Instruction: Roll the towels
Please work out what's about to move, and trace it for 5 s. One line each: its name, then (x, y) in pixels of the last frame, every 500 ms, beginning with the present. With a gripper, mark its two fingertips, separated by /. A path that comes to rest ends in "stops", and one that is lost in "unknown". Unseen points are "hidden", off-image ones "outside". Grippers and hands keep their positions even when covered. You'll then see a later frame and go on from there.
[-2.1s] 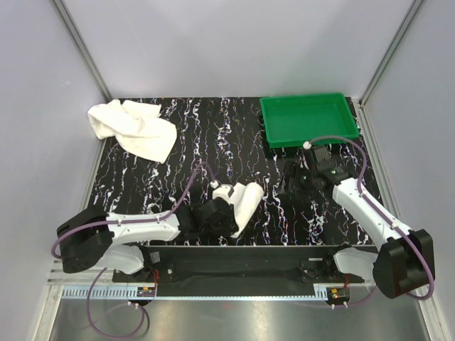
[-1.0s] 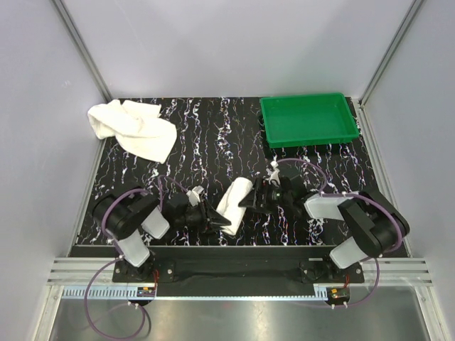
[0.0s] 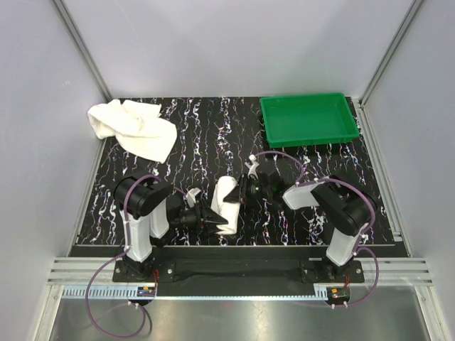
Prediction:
rolled white towel: (225, 205) (256, 140) (280, 102) (280, 120) (269, 119) (270, 119) (270, 119) (269, 119) (261, 120) (247, 123) (241, 126)
green plastic tray: (309, 119) (309, 119) (309, 119) (308, 120) (302, 121) (302, 121) (301, 121) (300, 121) (292, 122) (278, 123) (271, 125)
robot's right gripper: (226, 199)/(228, 200) (256, 130)/(259, 131) (278, 99)/(280, 100) (281, 121)/(283, 122) (260, 118)/(275, 120) (263, 118)/(280, 120) (266, 116)/(283, 119) (272, 119)/(277, 120) (264, 121)/(267, 121) (243, 126)/(248, 127) (241, 129)/(252, 130)

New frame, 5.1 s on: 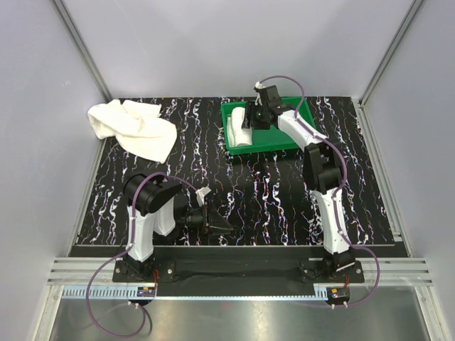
large unrolled white towel: (134, 129) (134, 129) (134, 129) (134, 129) (134, 129) (140, 129) (170, 149) (202, 173) (202, 173) (202, 173) (209, 171)
robot's left gripper: (230, 231)/(233, 228) (230, 229)/(233, 224) (223, 170)/(232, 165) (158, 164)/(168, 153) (157, 159)/(165, 151) (163, 157)/(163, 157) (236, 187)/(240, 186) (212, 189)/(229, 183) (147, 184)/(157, 171) (144, 165)/(152, 154) (148, 148)/(148, 148)
robot's right gripper: (243, 127)/(254, 128) (250, 120)/(264, 120) (271, 155)/(287, 157) (274, 178)/(290, 181) (273, 180)/(289, 183) (274, 182)/(290, 185) (292, 178)/(311, 183) (280, 207)/(297, 214) (264, 223)/(282, 225) (268, 222)/(278, 222) (275, 214)/(275, 214)

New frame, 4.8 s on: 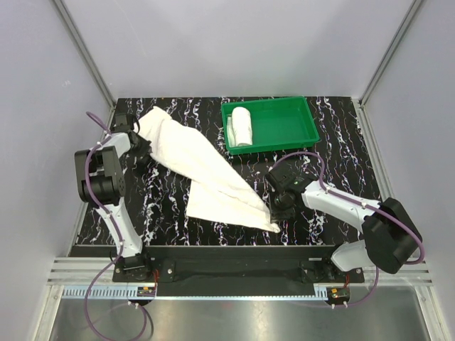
large unrolled white towel: (203, 173) (219, 169) (214, 166) (232, 183) (232, 183) (232, 183) (235, 181) (241, 155) (240, 157) (238, 184) (240, 190)
robot's left gripper: (150, 152)/(150, 152) (134, 125)/(134, 125) (136, 153)/(144, 147) (130, 169)/(143, 162) (168, 211)/(183, 208) (171, 213)/(186, 212) (179, 207)/(179, 207) (166, 122)/(166, 122) (136, 111)/(136, 111) (158, 202)/(158, 202) (168, 214)/(168, 214)
robot's right gripper: (272, 221)/(272, 221) (293, 173)/(293, 173) (316, 162)/(316, 162) (311, 165)/(311, 165) (307, 164)/(307, 164) (307, 167)/(307, 167) (308, 169)/(308, 169) (333, 115)/(333, 115) (357, 120)/(357, 120) (315, 204)/(315, 204) (303, 219)/(303, 220)

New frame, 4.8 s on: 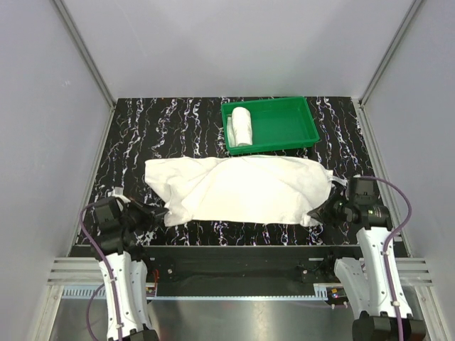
rolled white towel: (240, 127) (240, 127) (240, 127) (239, 125) (236, 117) (229, 109) stops
large unrolled white towel: (240, 189) (240, 193) (240, 193) (240, 194) (240, 194) (240, 194) (240, 194) (240, 194) (240, 193) (240, 183) (241, 178)
green plastic tray: (269, 125) (269, 125) (268, 125) (266, 122) (262, 115) (258, 110) stops
robot's left gripper: (166, 209)/(166, 209) (151, 208)/(162, 196) (158, 163)/(169, 151) (209, 126)/(219, 119) (221, 123)/(230, 115) (200, 104)/(208, 93) (139, 119)/(151, 106) (143, 179)/(157, 166) (152, 178)/(154, 175) (151, 155)/(151, 155) (143, 147)/(149, 142)
robot's right gripper: (309, 214)/(309, 214) (293, 204)/(313, 219) (278, 146)/(297, 158) (279, 125)/(293, 137) (272, 124)/(284, 136) (252, 118)/(262, 132) (275, 125)/(291, 137) (320, 157)/(338, 170) (317, 173)/(333, 184) (324, 162)/(325, 162) (321, 137)/(335, 146)

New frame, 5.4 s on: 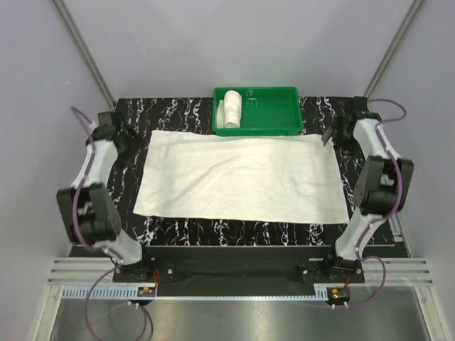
robot's left gripper: (130, 163)/(145, 149) (146, 223)/(157, 204) (144, 223)/(154, 204) (149, 206)/(149, 205) (147, 191)/(147, 191) (147, 188)/(147, 188) (143, 201)/(153, 185) (135, 208)/(145, 190) (134, 218)/(143, 199) (134, 215)/(140, 199) (139, 198)/(140, 198)
robot's right gripper: (326, 145)/(346, 157) (313, 161)/(331, 177) (311, 168)/(329, 183) (312, 172)/(329, 188) (319, 182)/(335, 201) (325, 202)/(339, 222) (325, 212)/(331, 220) (326, 210)/(326, 210) (312, 191)/(324, 209) (308, 190)/(320, 208) (307, 190)/(319, 207)

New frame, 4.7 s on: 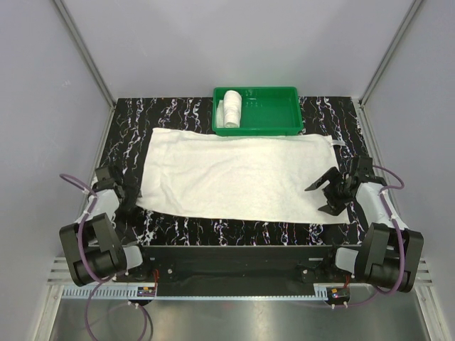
large unrolled white towel: (242, 178) (242, 178) (244, 178) (245, 178) (245, 178) (245, 178) (245, 179) (244, 180) (242, 171) (242, 166) (242, 162)
robot's left gripper: (136, 205)/(139, 197) (139, 197)/(139, 197) (144, 190)/(144, 190) (152, 188)/(152, 188) (152, 187)/(152, 187) (149, 187)/(149, 187) (144, 191)/(145, 191) (137, 196)/(137, 195) (132, 180)/(132, 180) (138, 158)/(138, 158) (143, 150)/(143, 150)
robot's right gripper: (307, 190)/(319, 208) (309, 190)/(322, 208) (323, 197)/(336, 217) (335, 207)/(345, 227) (339, 214)/(341, 218) (339, 213)/(339, 213) (344, 203)/(344, 203) (351, 193)/(351, 193) (350, 179)/(350, 179) (339, 149)/(339, 149) (333, 138)/(333, 138)

